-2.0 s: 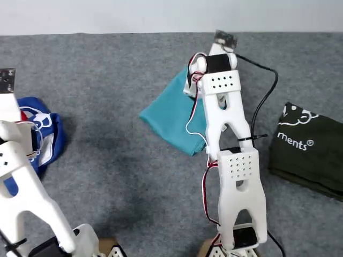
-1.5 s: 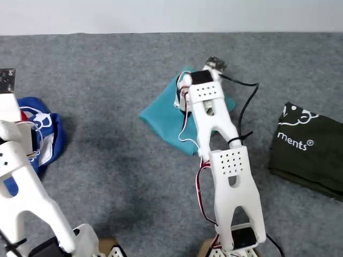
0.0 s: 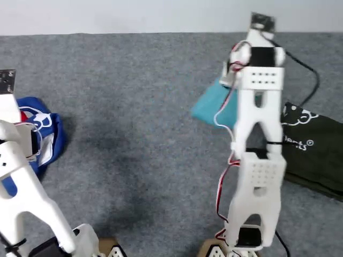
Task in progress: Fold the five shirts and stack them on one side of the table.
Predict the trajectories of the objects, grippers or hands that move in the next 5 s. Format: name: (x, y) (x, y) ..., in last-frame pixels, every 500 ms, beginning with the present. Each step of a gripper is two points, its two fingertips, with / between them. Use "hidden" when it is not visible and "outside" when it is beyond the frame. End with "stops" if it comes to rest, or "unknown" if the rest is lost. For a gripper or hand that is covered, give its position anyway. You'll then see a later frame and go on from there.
teal shirt: (237, 102) (271, 114) (300, 128) (312, 146) (320, 150) stops
right gripper: (243, 88)/(248, 89) (281, 104)/(287, 106) (317, 121)/(322, 123) (335, 139)/(340, 142) outside outside outside (328, 128)/(342, 137) (313, 137)/(329, 145) (304, 132)/(322, 138) (299, 121)/(318, 126)

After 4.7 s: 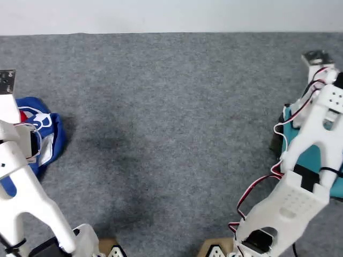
blue shirt: (26, 143) (26, 143) (26, 143) (26, 143) (26, 143) (20, 137) (7, 126) (18, 113) (26, 130) (28, 134) (28, 133)
white printed shirt: (29, 158) (29, 158) (29, 158) (29, 158) (29, 158) (21, 159) (7, 151) (13, 141) (20, 161) (21, 165) (20, 162)
left gripper: (25, 143)/(32, 143) (25, 143)/(32, 143) (24, 145)/(32, 145) (19, 149)/(26, 147) (14, 153)/(20, 150) (3, 147)/(7, 146) outside outside outside (1, 166)/(23, 163) (10, 165)/(23, 163)
right gripper: (304, 124)/(324, 130) (293, 118)/(312, 123) (276, 113)/(293, 116) (267, 127)/(283, 130) (258, 141)/(273, 143) (254, 146)/(269, 149) (254, 143)/(271, 145) (255, 136)/(274, 135) (252, 136)/(270, 134) (242, 136)/(260, 133) (240, 137)/(257, 133)

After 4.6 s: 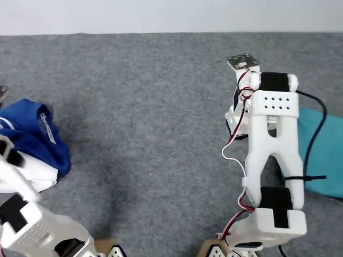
blue shirt: (28, 134) (28, 133) (24, 128) (20, 126) (23, 134) (23, 134) (23, 134) (23, 134) (23, 134) hidden hidden
white printed shirt: (21, 165) (19, 162) (12, 144) (11, 101) (49, 84) (108, 112) (144, 128) (141, 124) (125, 121) (95, 131) (86, 134)
left gripper: (1, 166)/(23, 163) (12, 165)/(23, 163) (19, 164)/(24, 163) outside (26, 63)/(35, 65) (76, 115)/(91, 121) (115, 154)/(131, 161) (111, 143)/(119, 148) (75, 113)/(80, 114) (49, 120)/(54, 121) (34, 122)/(39, 123)
right gripper: (240, 137)/(257, 133) (240, 137)/(257, 133) (240, 137)/(257, 133) (240, 137)/(257, 133) (236, 137)/(254, 133) (229, 137)/(246, 132) (224, 138)/(241, 132) (224, 138)/(241, 132) (219, 139)/(236, 132) (207, 142)/(224, 134) (203, 142)/(220, 134)

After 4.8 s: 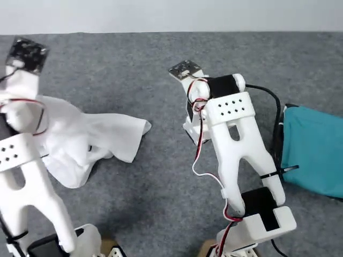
white printed shirt: (78, 137) (99, 129) (121, 122) (133, 119) (131, 121) (129, 122) (124, 123) (136, 124) (160, 124) (166, 136) (165, 140)
left gripper: (33, 124)/(39, 125) (35, 119)/(41, 120) (37, 114)/(43, 115) (38, 114)/(47, 116) (35, 121)/(54, 127) (33, 123)/(51, 130) (23, 127)/(36, 132) outside outside (60, 110)/(79, 108) (104, 104)/(122, 106)
right gripper: (200, 143)/(217, 135) (209, 141)/(226, 133) (218, 139)/(235, 132) (208, 141)/(225, 133) (170, 150)/(186, 139) (169, 148)/(184, 138) (172, 138)/(181, 133) (191, 120)/(196, 117) (218, 100)/(222, 96) (223, 115)/(227, 111) (214, 130)/(219, 127)

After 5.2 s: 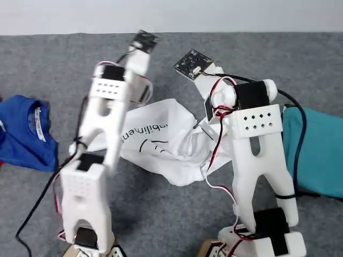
white printed shirt: (165, 140) (165, 140) (163, 142) (159, 131) (157, 147) (153, 152) stops
left gripper: (126, 102)/(144, 104) (161, 107)/(177, 113) (166, 119)/(170, 122) (111, 80)/(116, 82) (99, 146)/(103, 148) (86, 143)/(106, 153) (88, 153)/(109, 162) (93, 160)/(109, 167) (97, 160)/(104, 163) (88, 150)/(104, 157) (88, 153)/(109, 162)
right gripper: (211, 134)/(215, 131) (211, 134)/(215, 131) (211, 134)/(215, 131) (226, 122)/(230, 118) (199, 127)/(203, 124) (195, 132)/(199, 128) (195, 132)/(199, 128) (195, 132)/(199, 128) (196, 131)/(201, 128) (204, 128)/(208, 124) (206, 126)/(211, 123)

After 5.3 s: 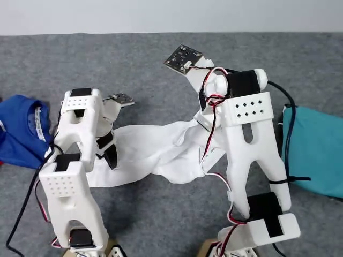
white printed shirt: (153, 152) (153, 151) (153, 150) (153, 150) (154, 146) (152, 140) (150, 147) (150, 149) (153, 146) (151, 134) (152, 133)
left gripper: (91, 160)/(113, 169) (93, 160)/(104, 165) (88, 157)/(101, 162) (90, 161)/(101, 166) (85, 144)/(90, 146) (70, 130)/(75, 131) (73, 146)/(88, 153) (80, 161)/(98, 170) (85, 157)/(93, 161) (65, 146)/(70, 148) (58, 158)/(63, 160)
right gripper: (206, 126)/(211, 123) (206, 126)/(211, 123) (206, 126)/(211, 123) (206, 126)/(211, 123) (206, 126)/(211, 123) (206, 126)/(211, 123) (205, 124)/(210, 120) (205, 123)/(210, 120) (210, 121)/(214, 118) (219, 110)/(223, 106) (223, 104)/(228, 100)

